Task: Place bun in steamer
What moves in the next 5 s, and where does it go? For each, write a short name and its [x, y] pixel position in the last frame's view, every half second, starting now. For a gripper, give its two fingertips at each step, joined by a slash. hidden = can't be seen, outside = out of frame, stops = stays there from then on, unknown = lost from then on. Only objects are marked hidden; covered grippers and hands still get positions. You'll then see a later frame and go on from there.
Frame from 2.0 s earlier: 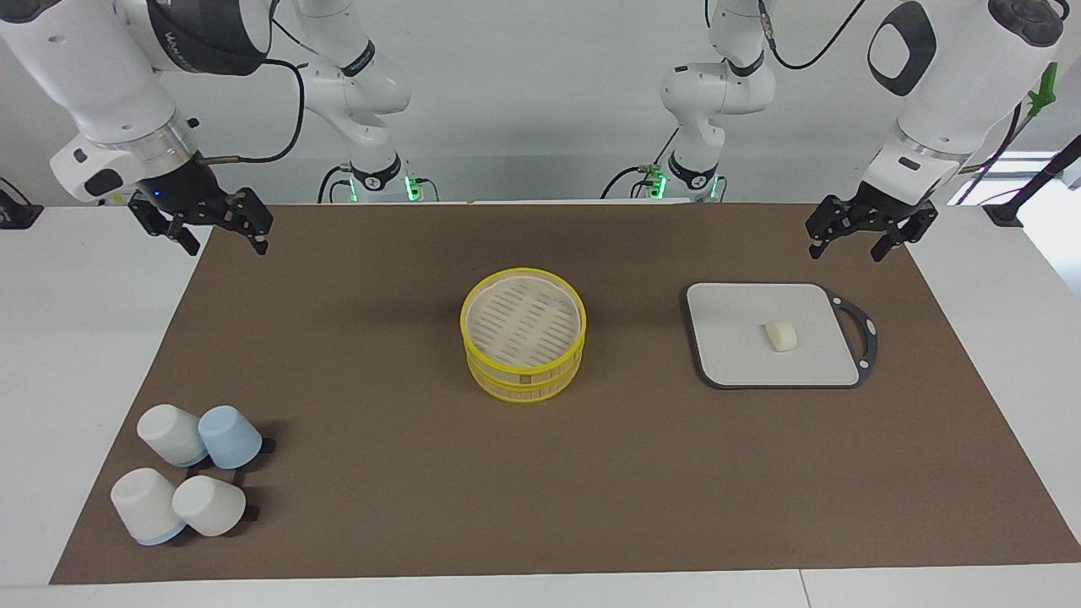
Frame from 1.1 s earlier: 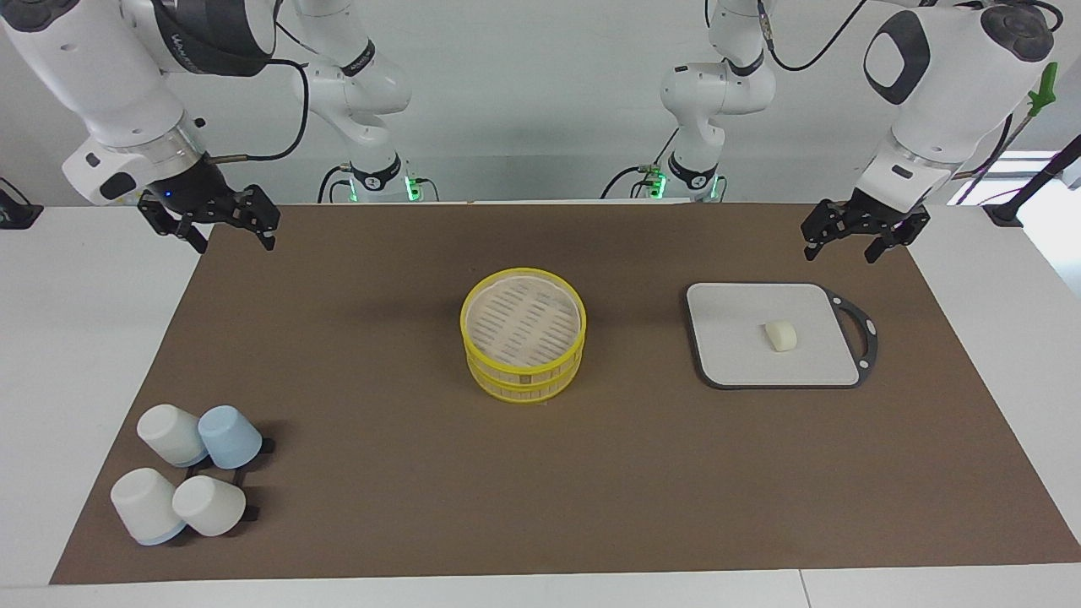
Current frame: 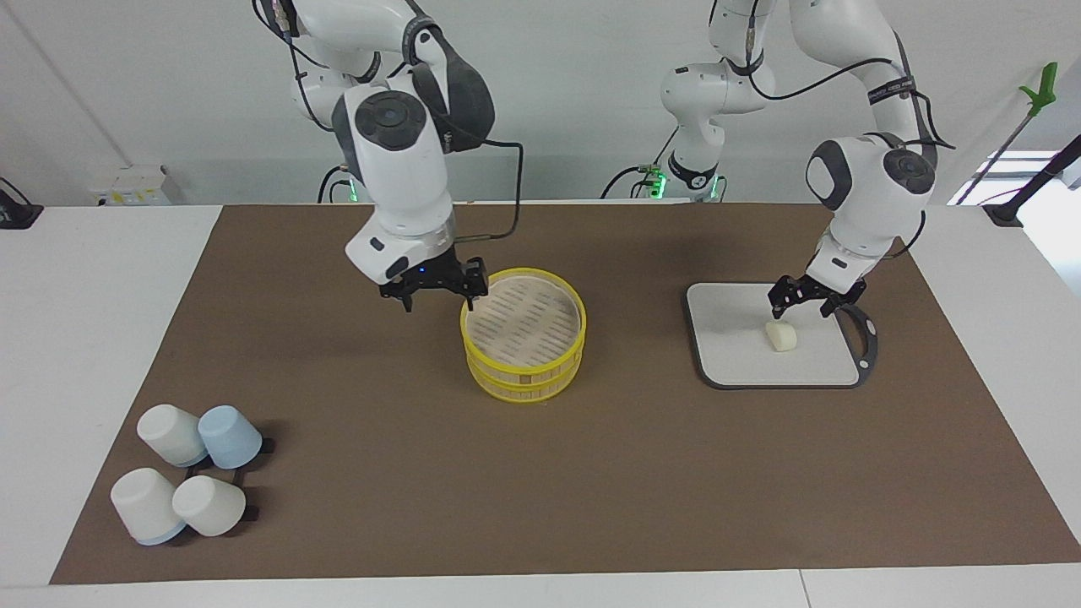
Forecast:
white bun: [780, 336] [784, 338] [784, 339] [785, 339] [785, 339] [796, 329] [779, 322] [763, 316] [742, 309] [678, 309] [602, 315]
yellow-rimmed steamer lid: [524, 324] [524, 324] [524, 324] [524, 324] [524, 324] [524, 324] [527, 324] [530, 317] [494, 312] [392, 334] [356, 336]
robot's left gripper: [778, 317]/[823, 315] [770, 334]/[813, 331] [768, 339]/[807, 337] [770, 340]/[801, 337] [779, 340]/[789, 340] [788, 332]/[798, 331] [773, 322]/[783, 320] [755, 319]/[766, 316] [732, 312]/[743, 308] [670, 311]/[681, 307] [590, 319]/[600, 314]
robot's right gripper: [413, 308]/[470, 308] [507, 328]/[562, 330] [551, 309]/[604, 312] [569, 314]/[619, 316] [567, 324]/[616, 326] [565, 325]/[611, 328] [582, 322]/[600, 324] [590, 319]/[595, 319] [560, 312]/[565, 313] [467, 326]/[472, 326] [427, 331]/[432, 331]

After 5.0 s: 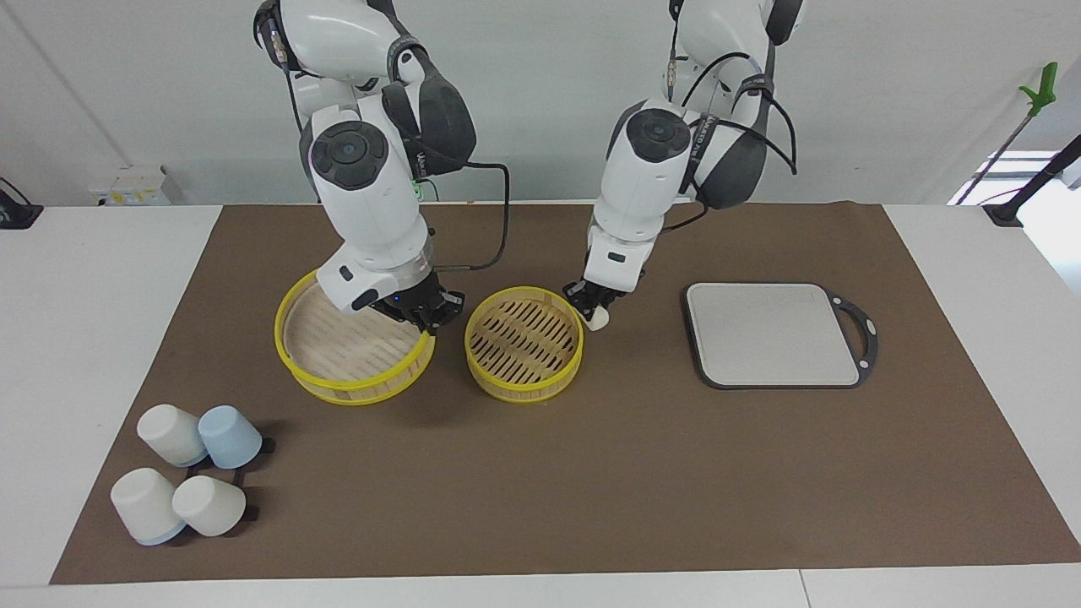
white bun: [598, 316] [540, 329] [537, 344] [529, 345] [525, 343] [523, 342] hidden hidden hidden hidden hidden
yellow-rimmed steamer lid: [355, 336] [346, 334] [338, 338] [330, 341] [326, 345] [335, 352] [409, 342] [504, 325] [523, 327] stops
robot's left gripper: [586, 319]/[596, 314] [528, 330]/[539, 326] [529, 347]/[540, 342] [516, 346]/[531, 340] [509, 348]/[549, 333] [568, 335]/[611, 313] [649, 320]/[690, 294] [767, 307]/[812, 286] [796, 278]/[845, 263] [798, 250]/[849, 238] [798, 247]/[848, 237]
robot's right gripper: [427, 331]/[432, 331] [418, 330]/[423, 330] [412, 332]/[417, 332] [401, 335]/[405, 335] [399, 336]/[404, 336] [399, 342]/[404, 342] [495, 325]/[500, 326] [574, 331]/[578, 332] [585, 333]/[590, 334] stops

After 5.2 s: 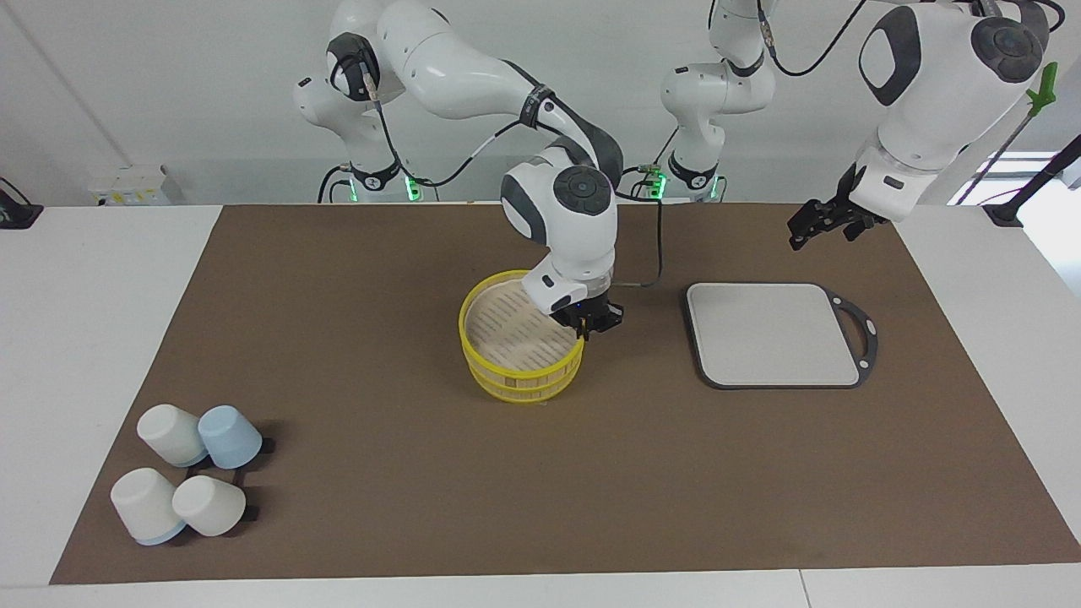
robot's right gripper: [580, 337]/[585, 338] [582, 335]/[586, 335] [583, 333]/[587, 334] [581, 334]/[586, 334] [567, 330]/[598, 335] [494, 318]/[549, 320] [322, 321]/[386, 315] [249, 277]/[309, 275] [222, 241]/[282, 241] [210, 241]/[268, 243] [177, 246]/[239, 252]

